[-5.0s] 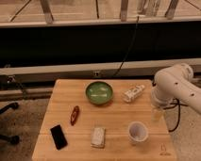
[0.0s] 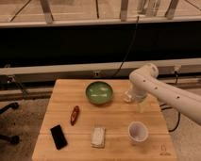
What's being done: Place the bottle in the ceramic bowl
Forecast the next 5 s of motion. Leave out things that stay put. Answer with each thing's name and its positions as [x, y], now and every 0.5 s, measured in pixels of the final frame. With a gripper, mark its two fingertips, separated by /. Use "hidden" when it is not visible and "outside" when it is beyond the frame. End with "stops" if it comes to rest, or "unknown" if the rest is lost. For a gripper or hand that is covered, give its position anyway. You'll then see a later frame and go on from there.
robot's right gripper: [141, 109]/[127, 93] [140, 110]/[126, 94] [140, 110]/[125, 96] [139, 111]/[125, 97] [139, 114]/[125, 100] [135, 113]/[128, 107] [134, 110]/[128, 105] [138, 102]/[124, 91] [139, 94]/[125, 81] [138, 93]/[125, 81] [138, 94]/[126, 83]

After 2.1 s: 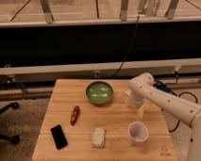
small white bottle: [134, 93] [134, 93] [134, 93] [134, 93] [134, 92] [134, 92] [134, 92] [131, 92] [129, 93] [126, 93] [124, 93]
robot's right gripper: [138, 113]/[125, 101] [134, 112]/[129, 108] [134, 109]/[127, 102] [138, 100]/[124, 88] [140, 93]/[126, 80] [137, 93]/[125, 81] [139, 94]/[127, 83] [137, 93]/[131, 88] [133, 91]/[133, 90] [132, 90]/[132, 90] [131, 90]/[130, 89]

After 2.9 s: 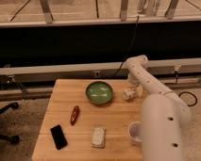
small white bottle: [134, 92] [132, 92] [129, 93] [127, 93] [125, 93] [122, 94] [120, 94] [117, 94] [115, 95] [113, 95] [110, 95]
robot's right gripper: [138, 94]/[126, 83] [137, 93]/[131, 87] [133, 91]/[133, 90] [132, 90]/[132, 90] [132, 90]/[131, 89] [131, 90]/[130, 89] [129, 89]/[128, 89] [124, 89]/[123, 89] [119, 90]/[118, 89] [114, 90]/[113, 89] [112, 91]/[111, 90]

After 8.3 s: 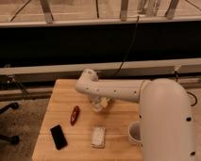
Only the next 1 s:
small white bottle: [102, 103] [100, 103] [99, 100]
robot's right gripper: [100, 103]/[98, 101] [99, 102]/[96, 101] [98, 100]/[94, 98]

